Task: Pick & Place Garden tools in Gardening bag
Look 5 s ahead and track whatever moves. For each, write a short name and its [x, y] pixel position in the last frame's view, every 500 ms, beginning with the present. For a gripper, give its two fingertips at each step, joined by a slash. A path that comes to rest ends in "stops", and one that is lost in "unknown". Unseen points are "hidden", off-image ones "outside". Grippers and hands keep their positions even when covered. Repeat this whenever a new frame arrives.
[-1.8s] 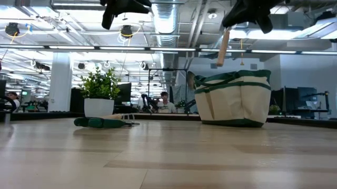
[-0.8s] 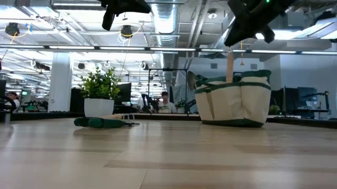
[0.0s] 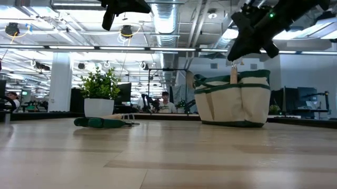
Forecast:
wooden-handled garden trowel: [234, 70] [232, 78] [230, 82] [225, 89] [225, 90] [221, 91] [215, 93] stops
robot's left gripper: [150, 10]/[150, 10] [150, 10]/[150, 10] [150, 11]/[150, 11] [149, 14]/[149, 14] stops
robot's right gripper: [228, 58]/[228, 58] [227, 65]/[227, 65] [222, 70]/[222, 70] [214, 78]/[214, 78] [215, 75]/[217, 75] [222, 45]/[227, 49] [236, 7]/[238, 14] outside/[241, 0] outside outside outside

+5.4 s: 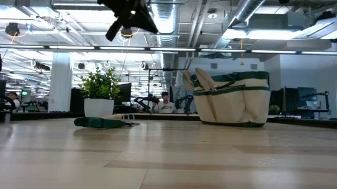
robot's left gripper: [157, 31]/[157, 31] [133, 67]/[133, 67] [120, 76]/[120, 76] [116, 93]/[116, 93] [104, 101]/[111, 101] [109, 104]/[116, 104] [105, 112]/[112, 112] [109, 121]/[116, 121] stops
robot's right gripper: outside outside outside [245, 1]/[245, 1] stops

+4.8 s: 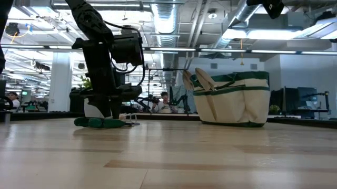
wooden-handled hand rake: [121, 118] [124, 118] [129, 101] [141, 62] [161, 19] [175, 10] [187, 3] [188, 4] [188, 6] [189, 7] [191, 8]
robot's left gripper: [110, 122]/[114, 122] [112, 121]/[116, 121] [118, 110]/[122, 110] [143, 67]/[146, 64] [160, 4]/outside [174, 13]/[176, 10] [185, 4]/[188, 2] [188, 8]/[191, 7] [187, 9]/[191, 7] stops
robot's right gripper: [246, 3]/[246, 3] [246, 3]/[246, 3] [246, 3]/[246, 3] [246, 3]/[246, 3] outside outside outside outside outside outside outside

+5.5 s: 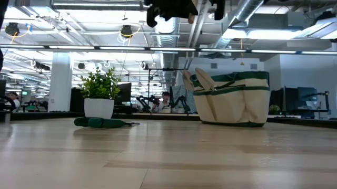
wooden-handled hand rake: [193, 10] [195, 8] [198, 5] [202, 2] [221, 2] [242, 10] [255, 28] [259, 45] [255, 57] [255, 65] [254, 75]
robot's left gripper: [191, 15]/[195, 13] [191, 16]/[194, 14] [193, 15]/[197, 12] [194, 12]/[198, 8] [187, 0]/outside [180, 1]/outside outside stops
robot's right gripper: outside outside outside outside outside outside [234, 10]/[234, 10] [242, 37]/[242, 37] [239, 44]/[239, 44] [239, 50]/[239, 50] [235, 62]/[235, 62]

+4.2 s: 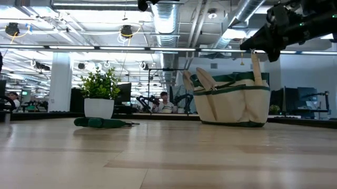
wooden-handled hand rake: [255, 60] [255, 69] [254, 80] [255, 86] stops
robot's right gripper: [239, 46]/[239, 46] [238, 56]/[238, 56] [237, 68]/[237, 68] [240, 75]/[240, 75] [240, 75]/[240, 77] [241, 67]/[241, 73] [259, 47]/[257, 53] [268, 10]/[266, 20] outside outside outside

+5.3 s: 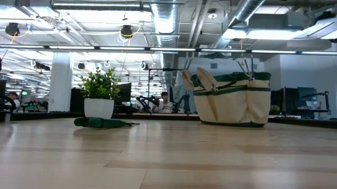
robot's left gripper: outside outside outside [141, 17]/[142, 16] [119, 72]/[122, 70] [104, 104]/[112, 99] [150, 67]/[150, 66] [151, 66]/[151, 66] [111, 95]/[111, 95] [107, 105]/[114, 103] [102, 120]/[110, 117]

